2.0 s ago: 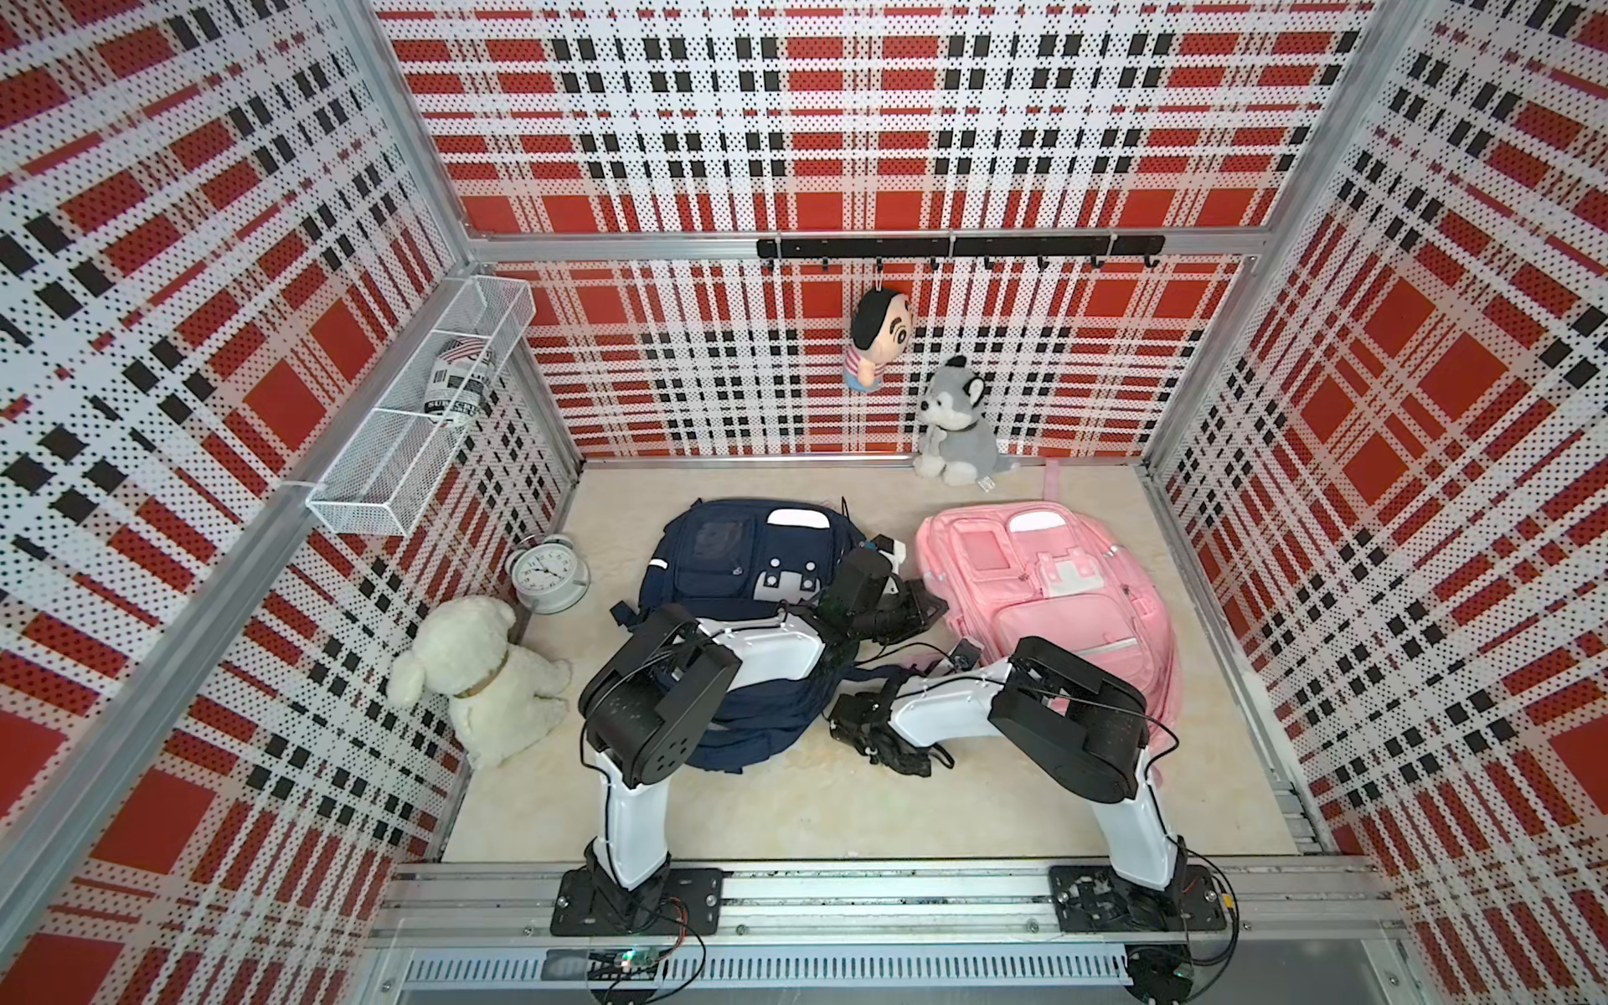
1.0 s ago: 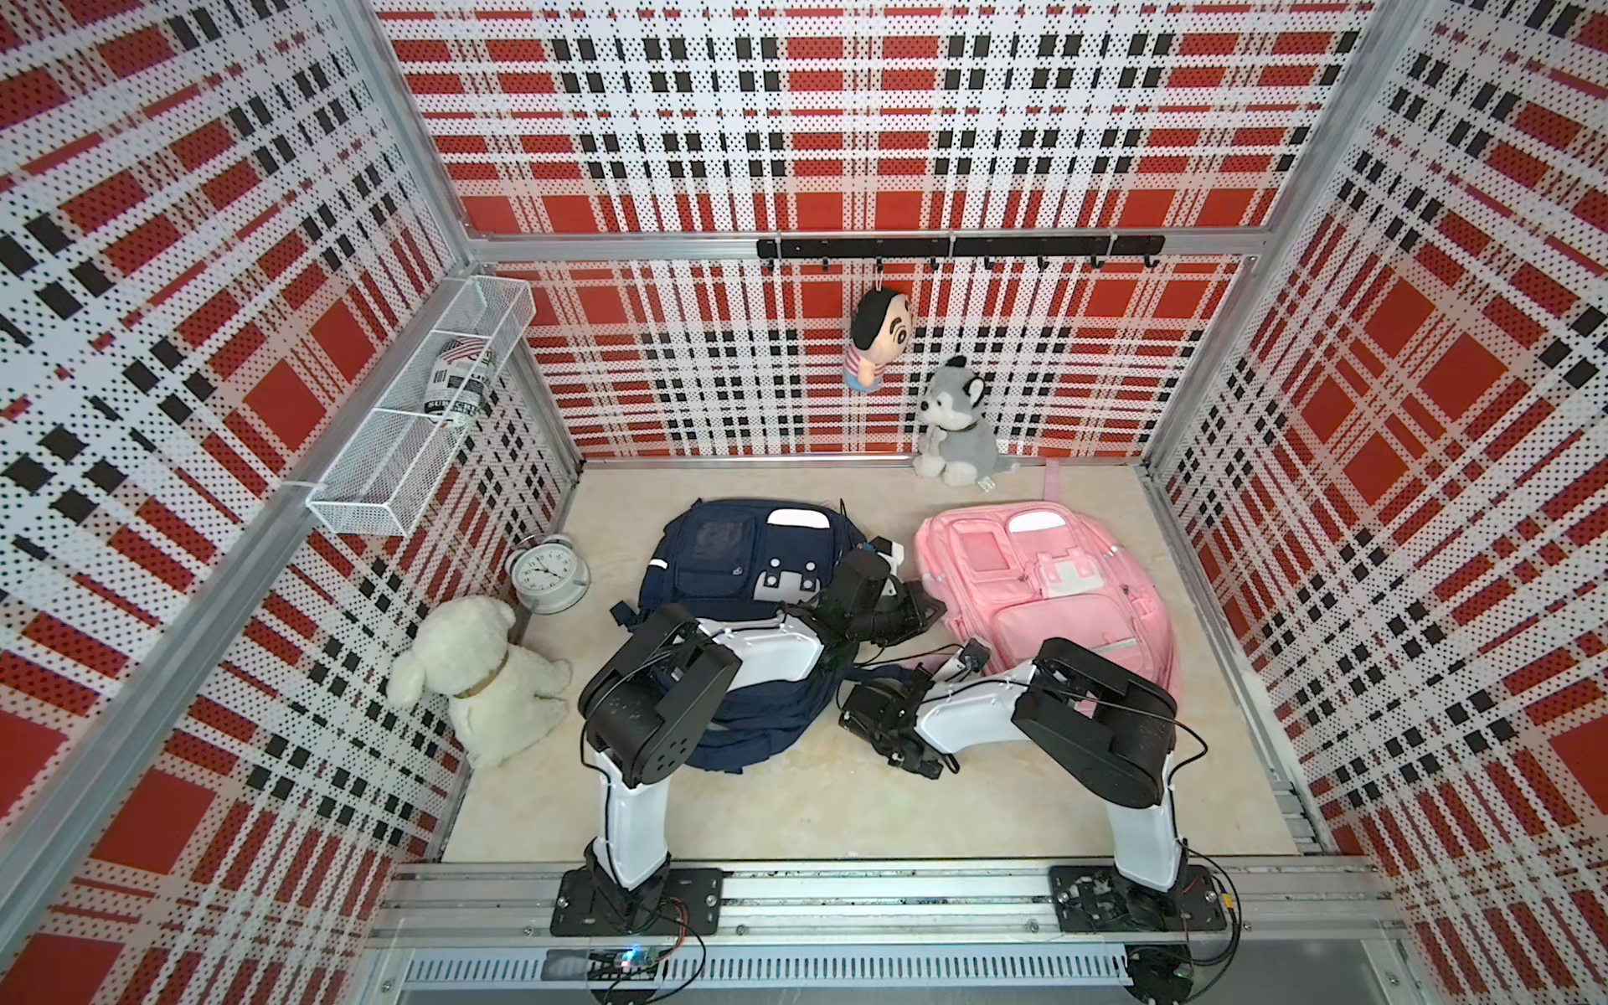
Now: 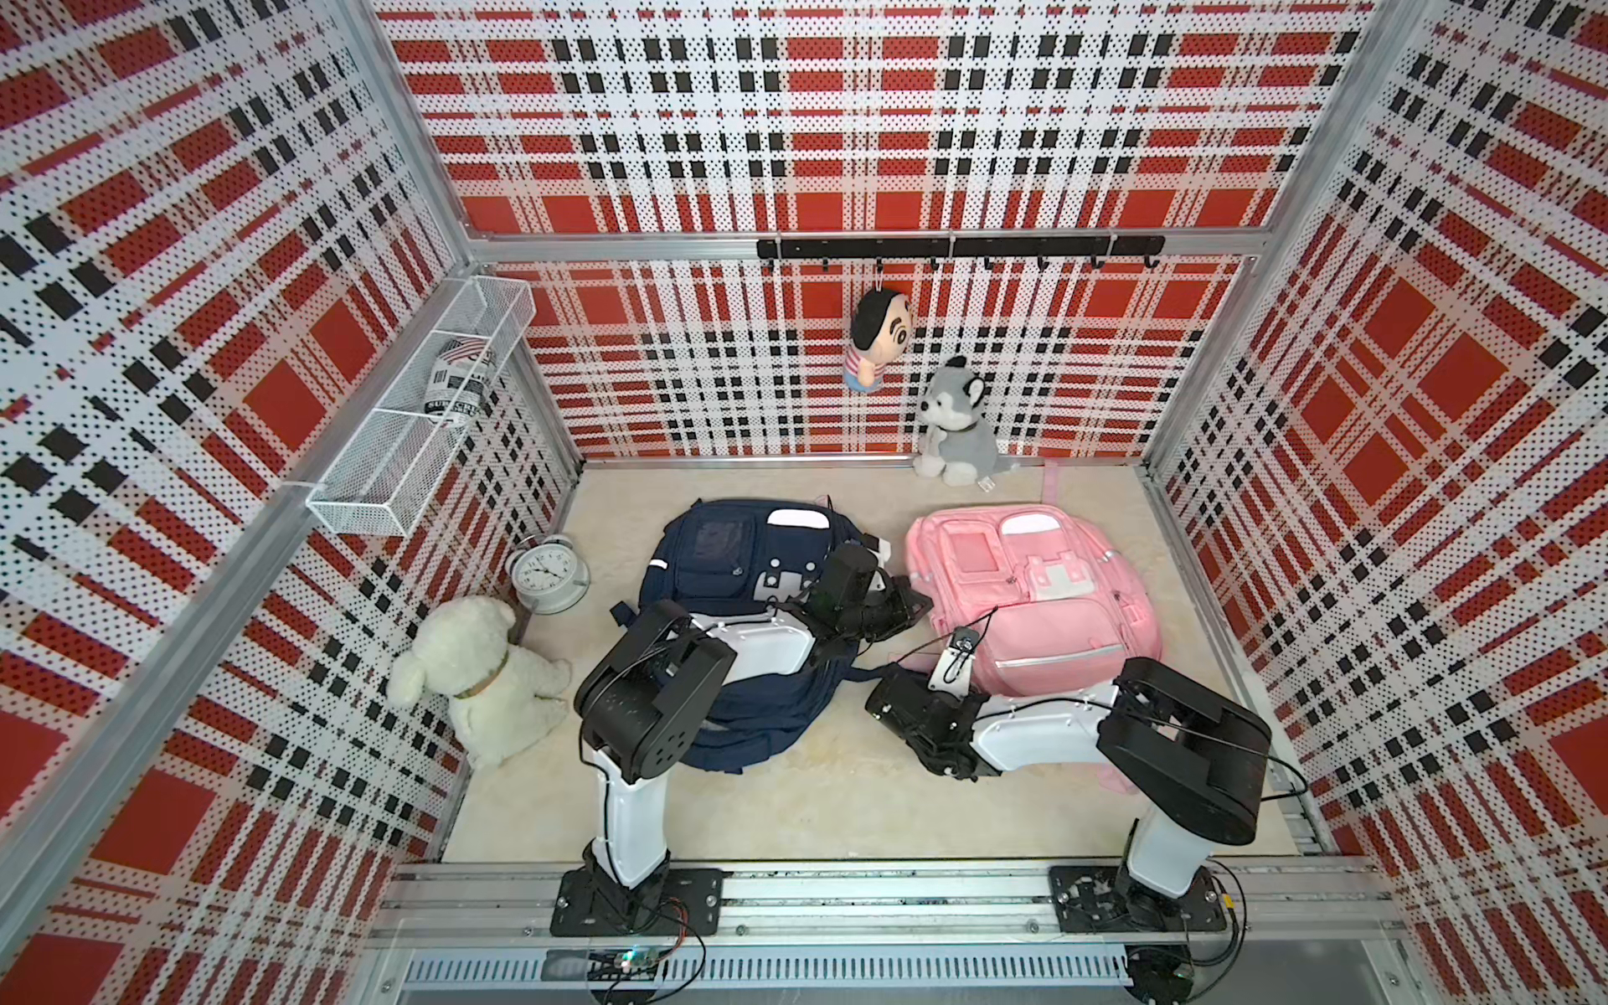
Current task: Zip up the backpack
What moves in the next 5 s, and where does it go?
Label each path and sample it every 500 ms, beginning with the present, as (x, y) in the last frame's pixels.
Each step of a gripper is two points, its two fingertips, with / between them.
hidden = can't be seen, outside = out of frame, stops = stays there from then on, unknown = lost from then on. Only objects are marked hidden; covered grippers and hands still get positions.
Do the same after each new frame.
robot's left gripper: (929, 601)/(930, 601) (921, 604)/(922, 603) (922, 592)/(923, 591) (915, 586)/(916, 585) (905, 585)/(916, 579) (886, 607)/(910, 596) (894, 639)/(920, 631) (922, 676)/(945, 666) (927, 679)/(948, 667) (932, 678)/(950, 668) (943, 665)/(948, 662)
robot's right gripper: (935, 674)/(940, 676) (936, 690)/(941, 690) (963, 707)/(968, 707) (989, 730)/(995, 729) (984, 732)/(989, 732) (983, 724)/(988, 724) (981, 720)/(986, 720) (980, 719)/(985, 719) (976, 720)/(982, 719) (969, 718)/(975, 718) (964, 720)/(969, 719)

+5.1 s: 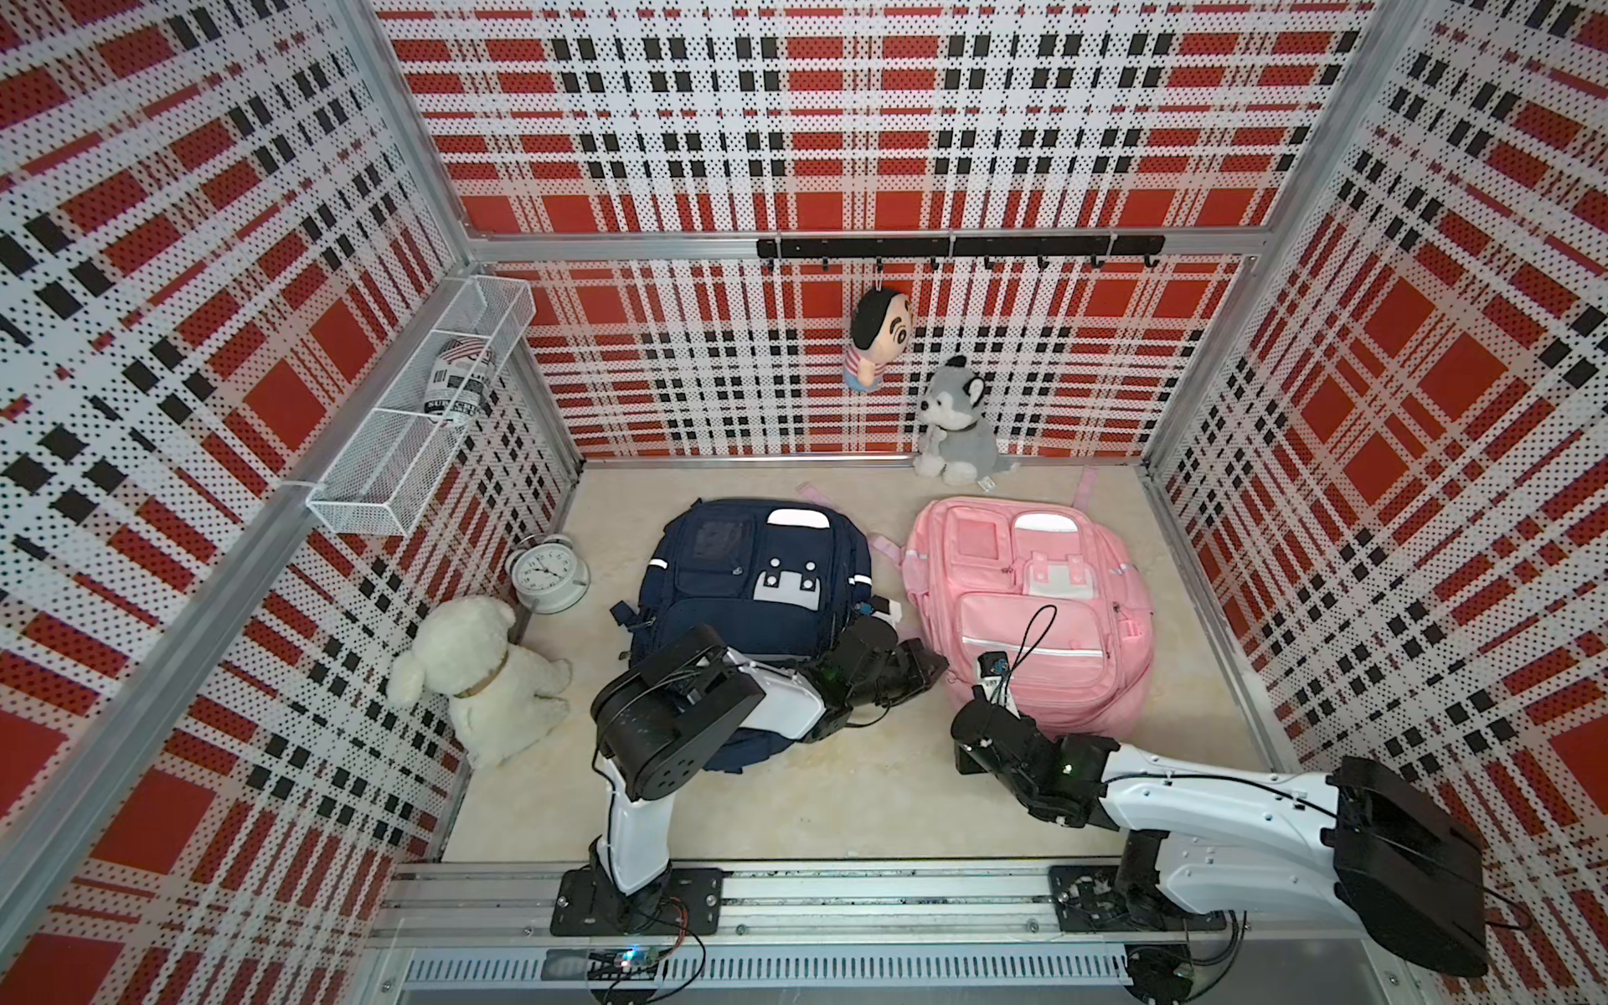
robot's left gripper: (943, 663)/(945, 662) (939, 660)/(941, 659) (934, 654)/(936, 653) (928, 649)/(930, 648) (916, 645)/(917, 644) (895, 644)/(918, 632) (892, 661)/(923, 652) (918, 698)/(948, 687) (927, 713)/(955, 701) (923, 699)/(946, 687) (931, 690)/(933, 689)
robot's right gripper: (964, 719)/(969, 719) (963, 717)/(968, 717) (973, 724)/(979, 724) (994, 732)/(999, 732) (996, 742)/(1001, 742) (987, 737)/(992, 737) (983, 734)/(988, 734) (981, 731)/(986, 731) (974, 731)/(979, 730) (961, 734)/(966, 733) (959, 735)/(964, 734)

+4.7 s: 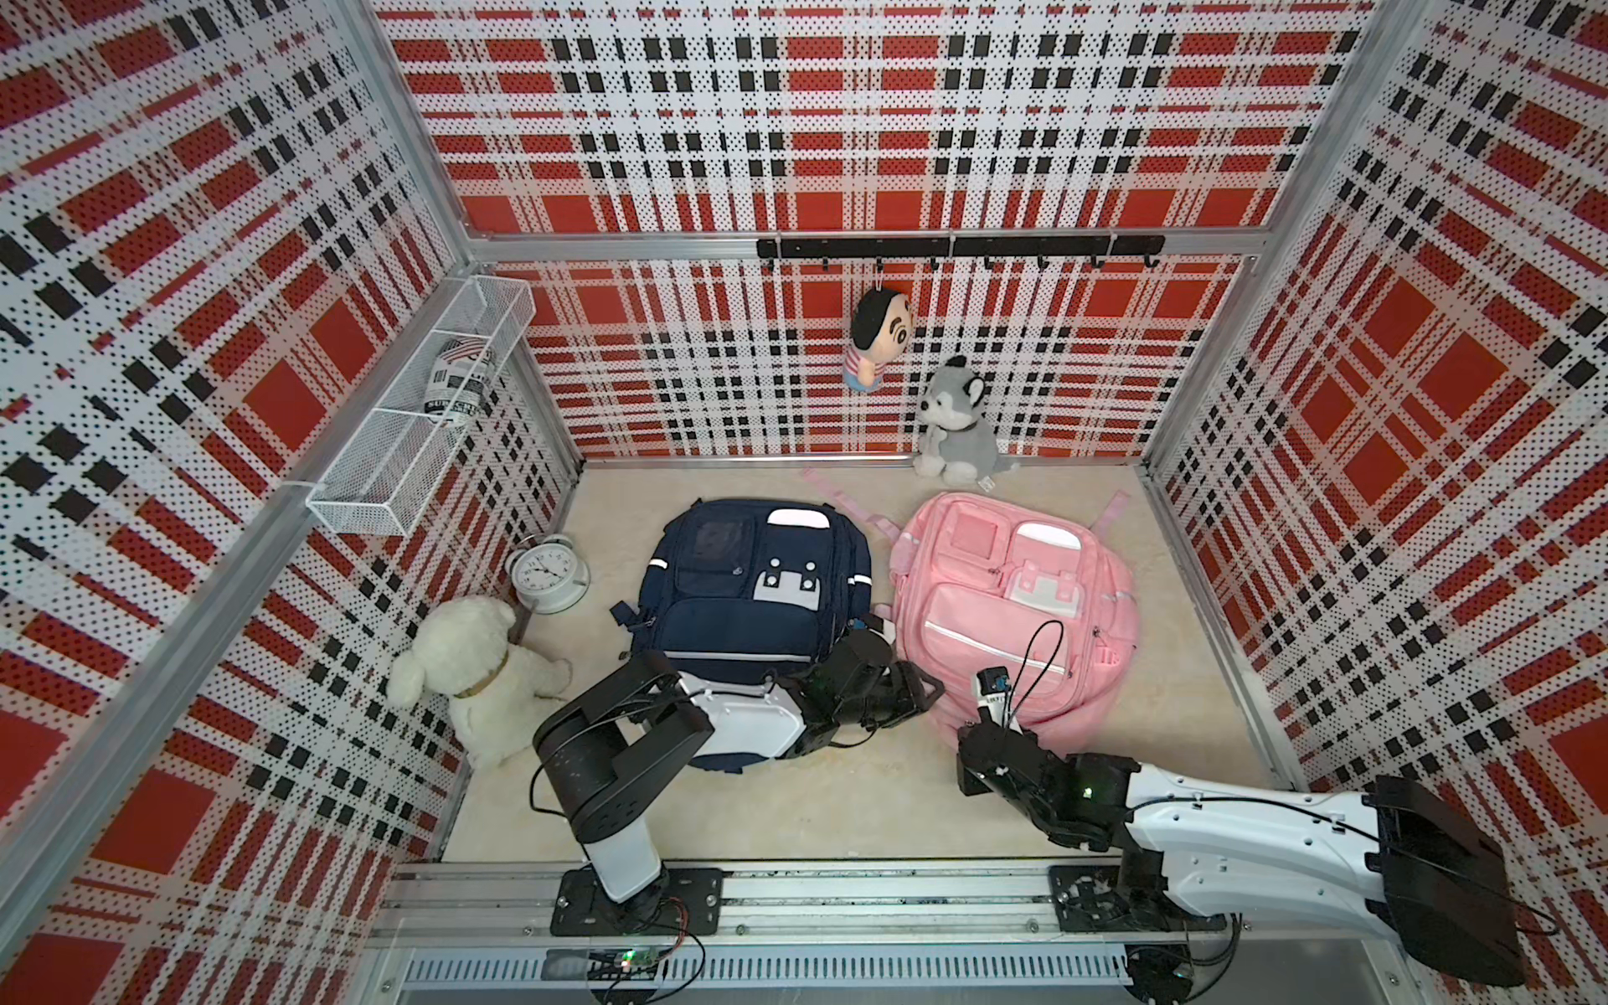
robot's left gripper: (928, 697)/(944, 689) (931, 689)/(933, 688) (922, 686)/(924, 685) (907, 673)/(910, 672) (891, 650)/(900, 647) (880, 638)/(911, 628) (901, 663)/(935, 653) (924, 710)/(958, 698) (927, 723)/(961, 711) (923, 712)/(952, 699) (924, 709)/(930, 706)
robot's right gripper: (959, 735)/(965, 734) (963, 737)/(968, 736) (984, 755)/(989, 755) (997, 765)/(1002, 765) (997, 761)/(1002, 761) (996, 756)/(1002, 756) (992, 751)/(997, 751) stops

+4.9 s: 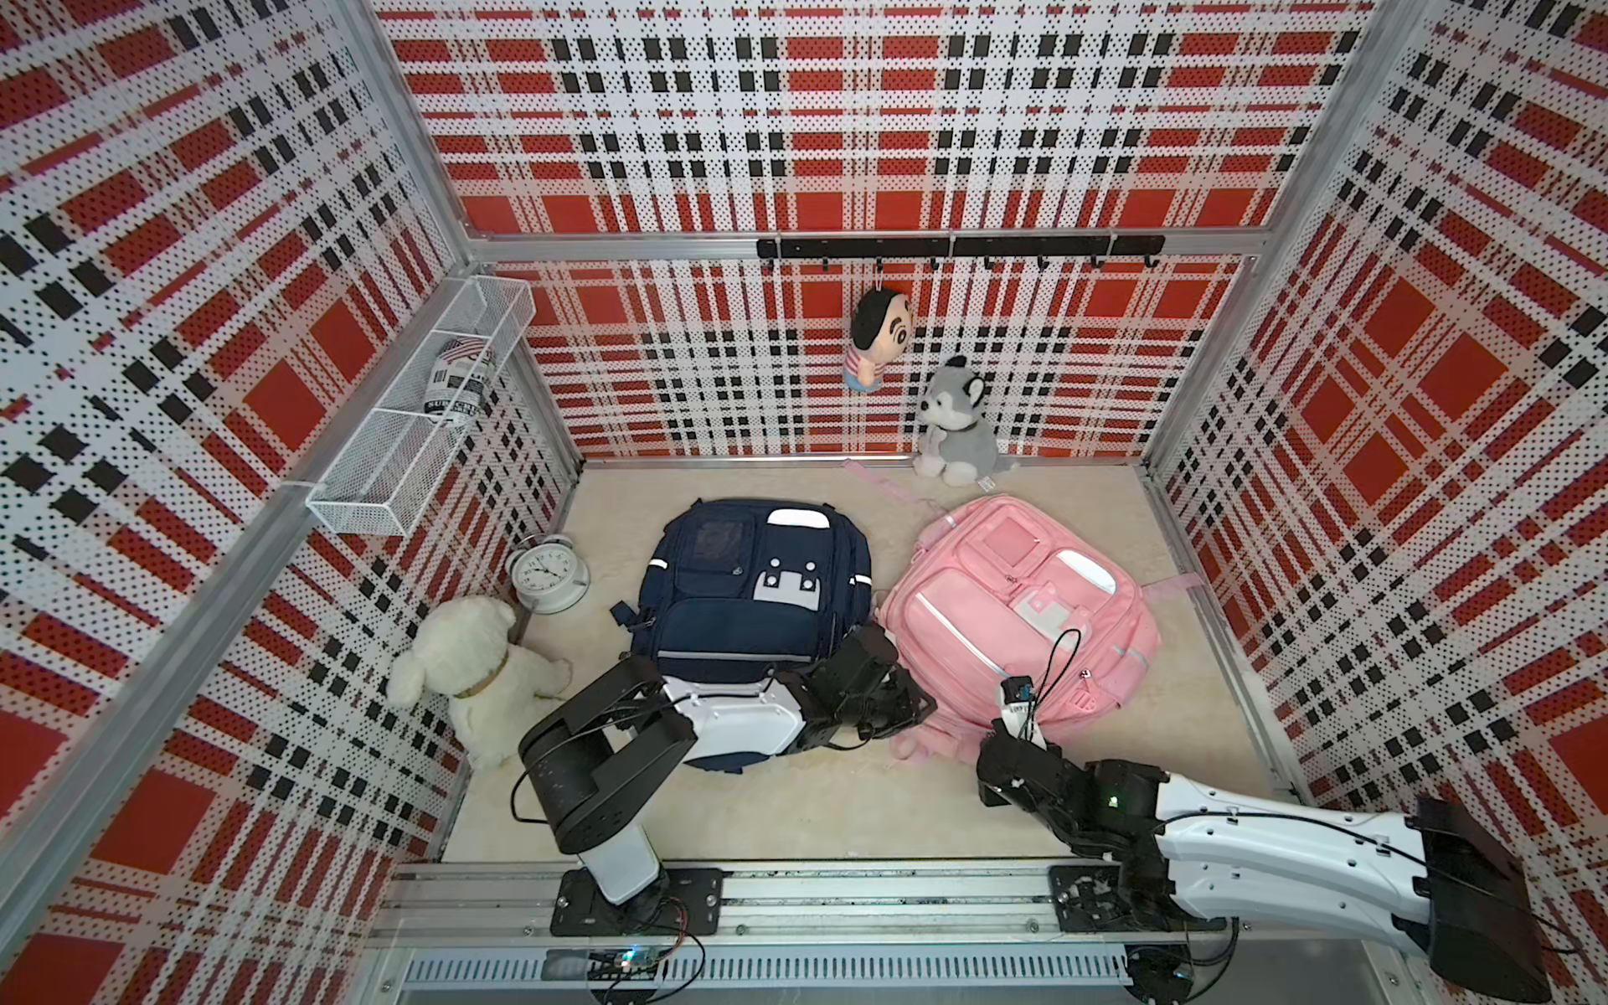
pink backpack: (1015, 621) (1010, 626) (1001, 630) (984, 631) (974, 630) (976, 627) (997, 619) (1008, 607) (1010, 590) stops
robot's left gripper: (924, 710)/(935, 705) (918, 709)/(920, 707) (899, 699)/(901, 697) (864, 671)/(867, 670) (839, 664)/(842, 663) (863, 675)/(865, 674) (920, 704)/(923, 703) (1006, 710)/(1008, 709) (1071, 695)/(1073, 693) (1068, 681)/(1102, 662) (914, 581)/(963, 575)
robot's right gripper: (982, 747)/(988, 746) (988, 755)/(993, 755) (1008, 763)/(1014, 763) (1030, 759)/(1035, 760) (1036, 748)/(1041, 750) (1051, 726)/(1057, 727) (1088, 692)/(1093, 694) (1106, 625)/(1111, 627) (1112, 604)/(1130, 611) (1110, 586)/(1145, 601) (1023, 550)/(1056, 557)

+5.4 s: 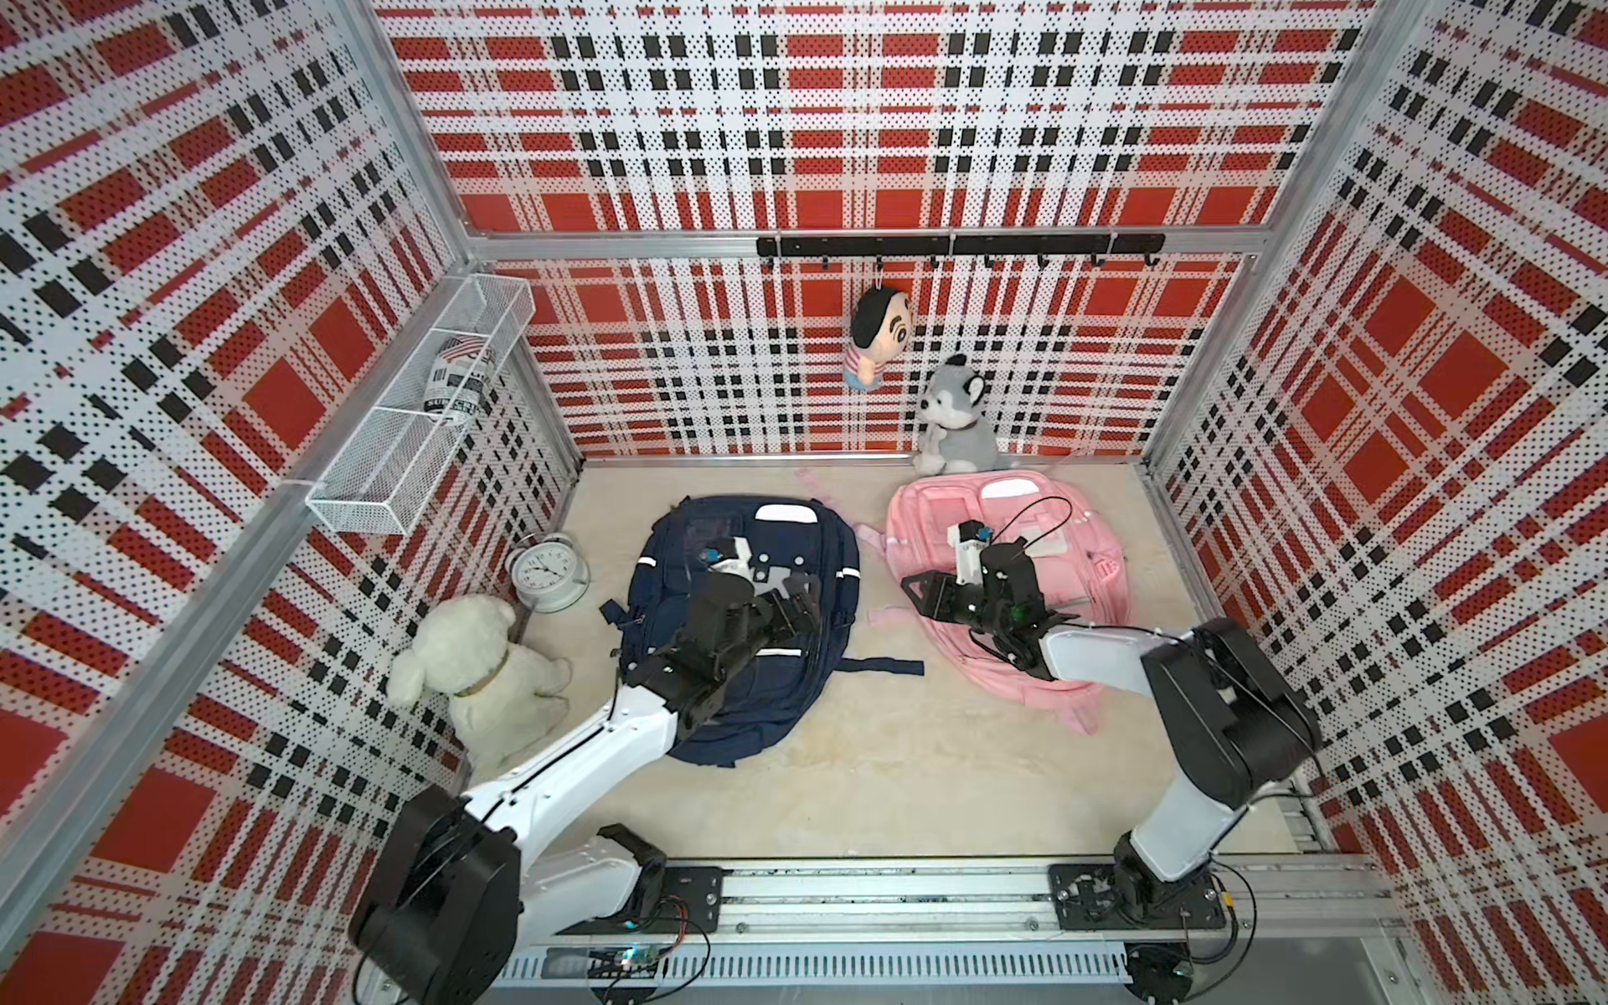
pink backpack: (1010, 583) (1032, 570) (1059, 560) stops
navy blue backpack: (736, 623) (736, 623) (736, 623) (736, 623) (736, 623) (740, 625) (776, 626) (786, 626) stops
robot's left gripper: (765, 600)/(816, 582) (684, 618)/(735, 589) (674, 619)/(723, 588) (673, 619)/(722, 588) (673, 622)/(723, 590) (673, 623)/(722, 592) (671, 621)/(720, 590) (653, 622)/(701, 587) (655, 622)/(694, 585) (660, 624)/(698, 588) (674, 620)/(714, 586)
robot's right gripper: (903, 583)/(921, 585) (909, 586)/(926, 591) (937, 602)/(958, 609) (865, 610)/(886, 614) (829, 629)/(849, 634) (834, 630)/(845, 632) (884, 612)/(900, 614) (904, 604)/(923, 605) (844, 604)/(864, 603) (843, 615)/(861, 616) (873, 617)/(891, 618)

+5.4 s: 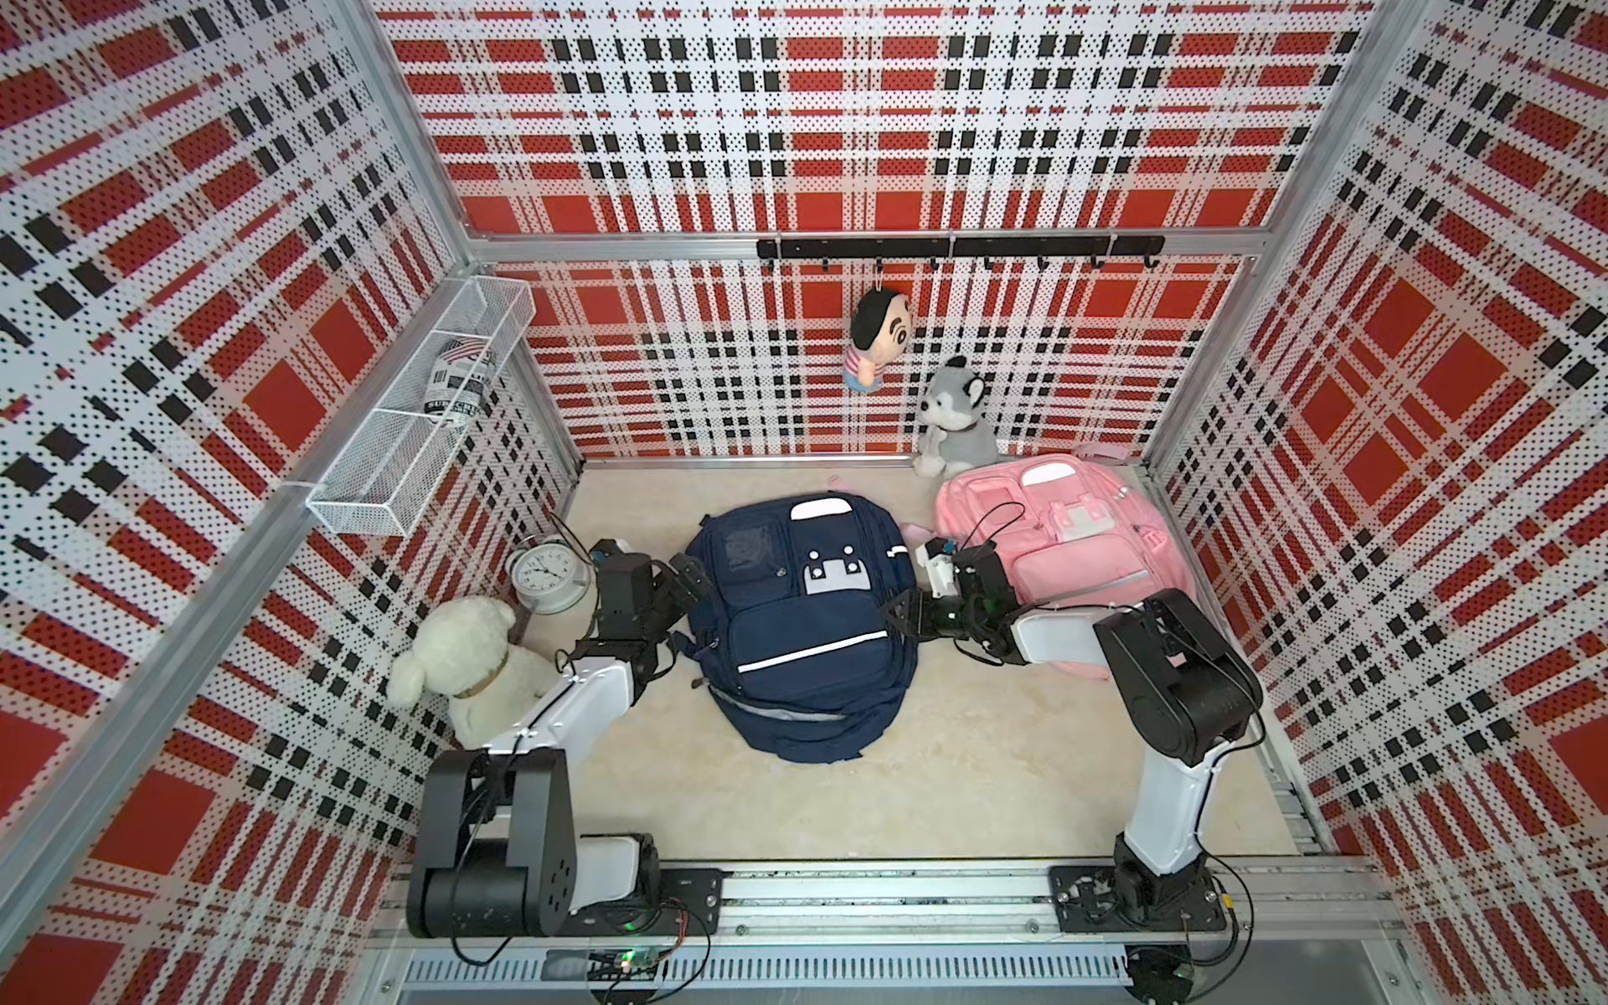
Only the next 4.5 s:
robot's left gripper: (660, 599)/(699, 563) (685, 611)/(717, 578) (698, 620)/(723, 591) (704, 622)/(720, 603) (712, 621)/(713, 619) stops
robot's right gripper: (884, 610)/(904, 611) (899, 603)/(920, 604) (900, 597)/(921, 598) (848, 616)/(870, 612) (776, 648)/(798, 645) (728, 669)/(756, 664) (747, 692)/(776, 682) stops

